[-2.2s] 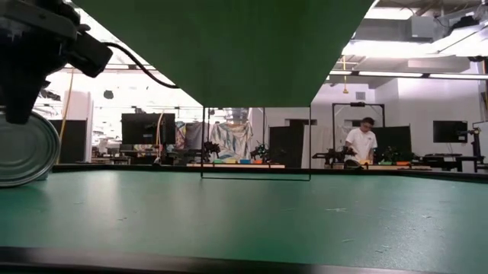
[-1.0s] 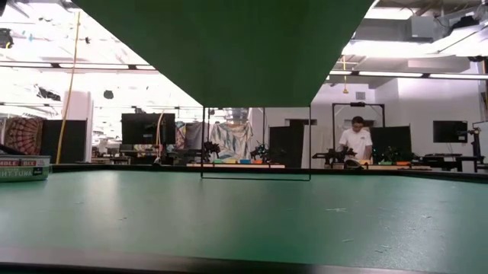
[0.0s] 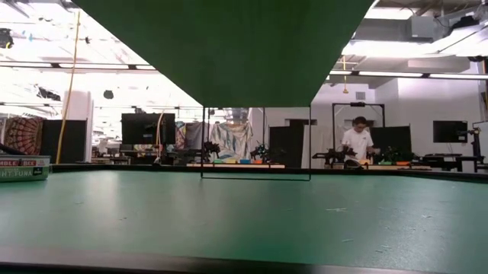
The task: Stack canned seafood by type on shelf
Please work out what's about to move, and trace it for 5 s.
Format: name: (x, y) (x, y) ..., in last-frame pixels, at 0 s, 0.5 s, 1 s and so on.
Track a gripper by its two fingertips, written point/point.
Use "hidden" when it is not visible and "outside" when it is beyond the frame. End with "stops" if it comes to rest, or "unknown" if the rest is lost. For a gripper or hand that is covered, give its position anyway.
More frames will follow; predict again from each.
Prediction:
robot's left gripper: outside outside outside outside outside outside outside outside outside (69, 92)/(69, 91) (39, 105)/(37, 88)

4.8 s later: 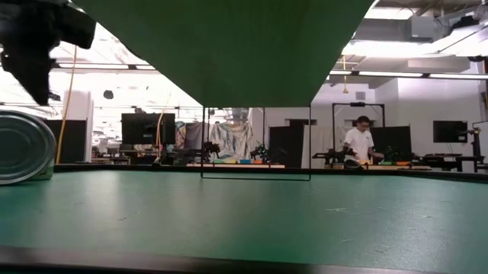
green-labelled seafood can: (14, 148) (2, 146) (4, 145) (13, 61) hidden hidden hidden hidden hidden hidden hidden
robot's left gripper: (51, 101)/(54, 93) (21, 123)/(9, 113) outside outside outside outside outside outside outside outside outside

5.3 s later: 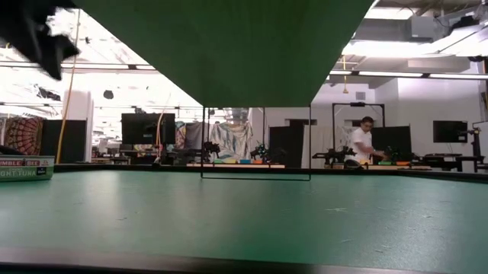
green Bumble Bee tuna can: (17, 168) (17, 168) (16, 168) (13, 168) (13, 168) (13, 168) (13, 168) (22, 168) (37, 168) (52, 168) (64, 168)
robot's left gripper: (66, 74)/(48, 59) (40, 126)/(37, 121) (59, 153)/(54, 154) (63, 135)/(58, 132) (51, 145)/(46, 144) (65, 156)/(61, 156) (56, 141)/(50, 140) (56, 146)/(50, 145) (64, 155)/(58, 155) (108, 161)/(107, 162) (110, 147)/(110, 145)

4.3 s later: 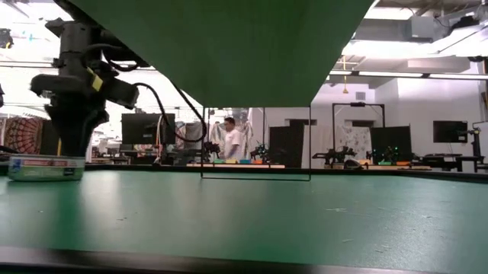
green Bumble Bee tuna can: (47, 168) (59, 168) (71, 168) (98, 164) (128, 158) (145, 155) (128, 154) (108, 135) (44, 53) hidden hidden
robot's left gripper: (82, 163)/(78, 163) (111, 148)/(110, 146) (106, 159)/(105, 156) (107, 167)/(107, 167) (128, 134)/(128, 134) (150, 123)/(162, 116) (132, 146)/(142, 141) (117, 130)/(118, 127) (72, 42)/(56, 21) outside outside

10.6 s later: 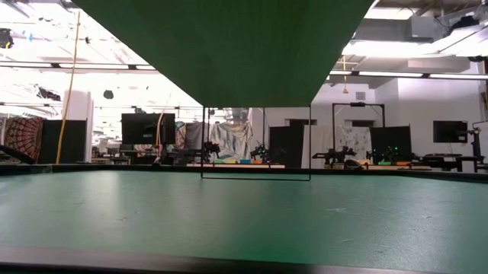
robot's left gripper: outside outside outside outside outside outside outside outside (127, 18)/(127, 18) (133, 46)/(133, 46) (134, 78)/(134, 78)
robot's right gripper: outside outside (367, 0)/(369, 9) (361, 20)/(362, 31) (371, 44)/(372, 55) (376, 48)/(374, 62) (392, 31)/(389, 44) (407, 5)/(404, 15) (392, 35)/(390, 44) (387, 65)/(388, 73) (396, 97)/(398, 103)

